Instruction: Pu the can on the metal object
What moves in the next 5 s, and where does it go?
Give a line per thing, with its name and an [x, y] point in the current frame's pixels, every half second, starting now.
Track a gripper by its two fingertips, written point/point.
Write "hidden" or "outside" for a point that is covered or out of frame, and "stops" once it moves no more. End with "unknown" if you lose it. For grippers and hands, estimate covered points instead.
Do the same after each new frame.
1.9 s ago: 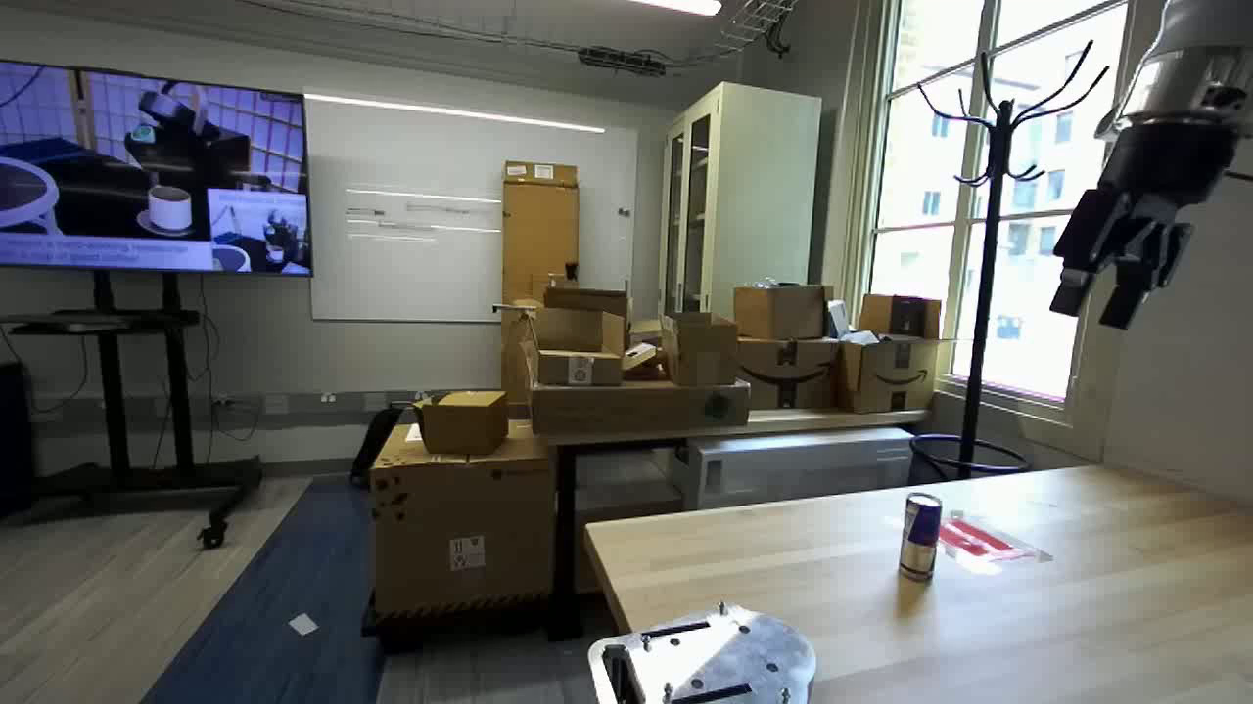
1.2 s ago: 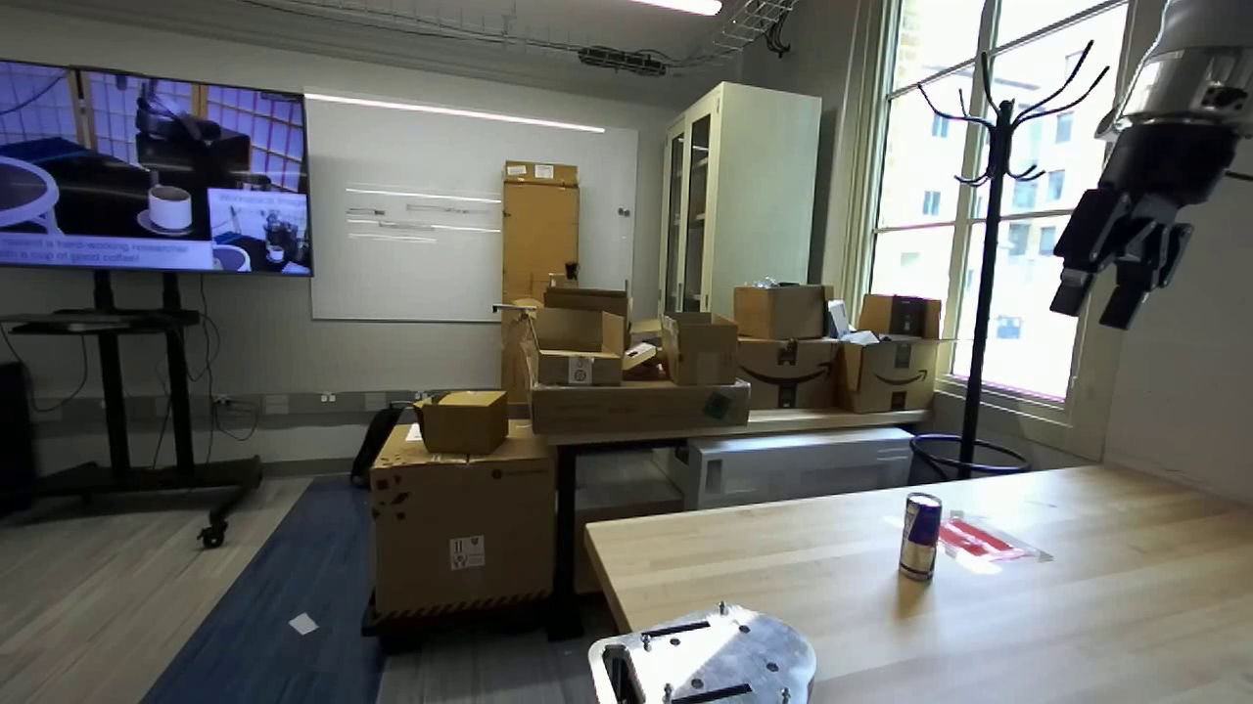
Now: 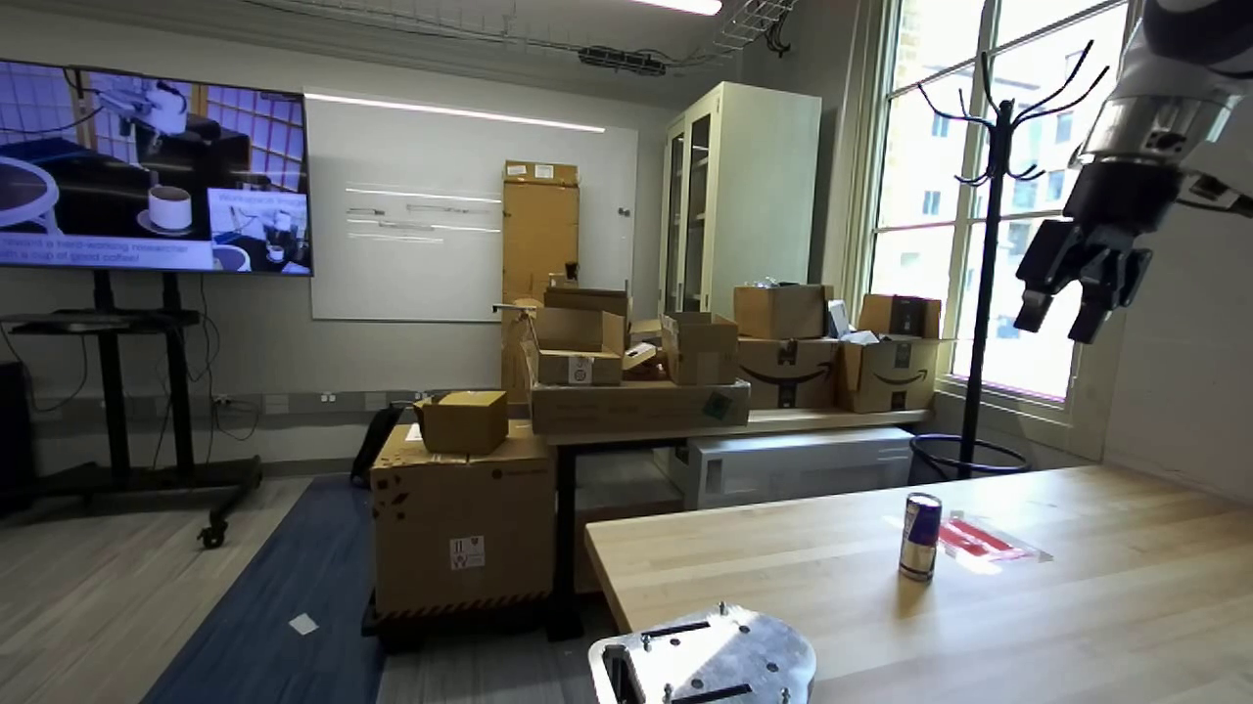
gripper: [1074, 339]/[1030, 331] [1028, 370]/[980, 369] [1020, 402]/[970, 401] [1002, 438]/[952, 437] [970, 455]/[923, 456] [966, 475]/[920, 477] [958, 488]/[913, 491] [954, 495]/[910, 498] [947, 502]/[903, 504] [950, 508]/[905, 511] [950, 512]/[906, 514]

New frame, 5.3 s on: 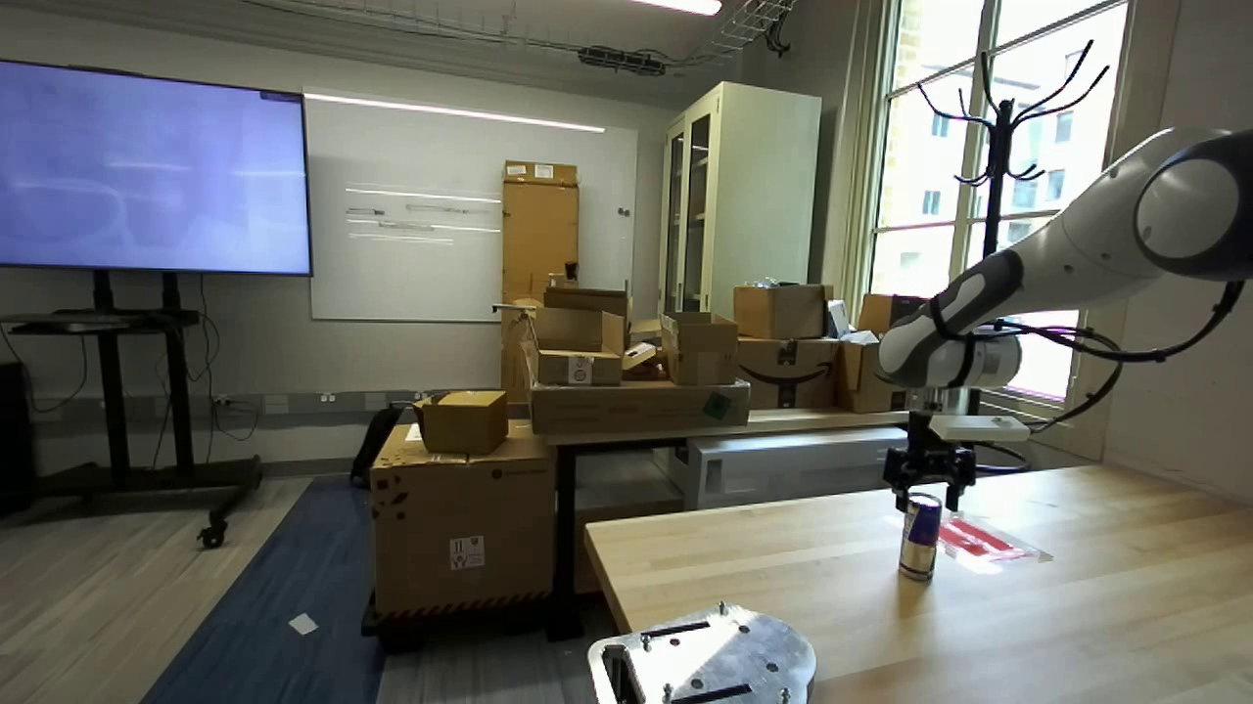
blue and silver can: [920, 536] [920, 536] [917, 530] [905, 511] [860, 487] [803, 530] [763, 571] [748, 586] [737, 596] [726, 606] [726, 606]
gripper: [949, 510]/[905, 513] [949, 513]/[907, 516] [941, 519]/[914, 521] [931, 490]/[905, 492] [882, 460]/[859, 462] [822, 498]/[804, 509] [779, 531]/[766, 549] [758, 566]/[745, 586] [744, 570]/[729, 591] [748, 552]/[725, 582] [759, 489]/[734, 514]

